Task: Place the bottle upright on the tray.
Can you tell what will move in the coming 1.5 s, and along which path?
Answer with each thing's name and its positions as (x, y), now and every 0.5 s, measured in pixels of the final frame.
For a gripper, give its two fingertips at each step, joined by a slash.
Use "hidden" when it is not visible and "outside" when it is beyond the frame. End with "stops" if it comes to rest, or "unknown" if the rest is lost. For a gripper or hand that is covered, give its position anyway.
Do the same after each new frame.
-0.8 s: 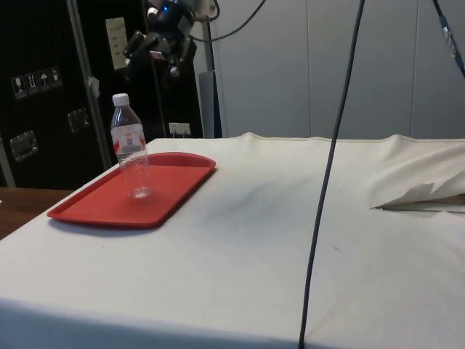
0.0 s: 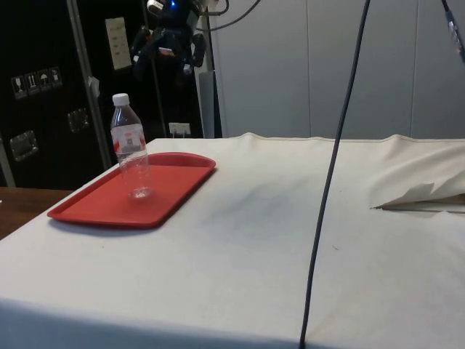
black two-finger robot gripper: (137, 79)/(180, 87) (145, 83)/(189, 88) (153, 87)/(197, 89) (162, 90)/(207, 91)

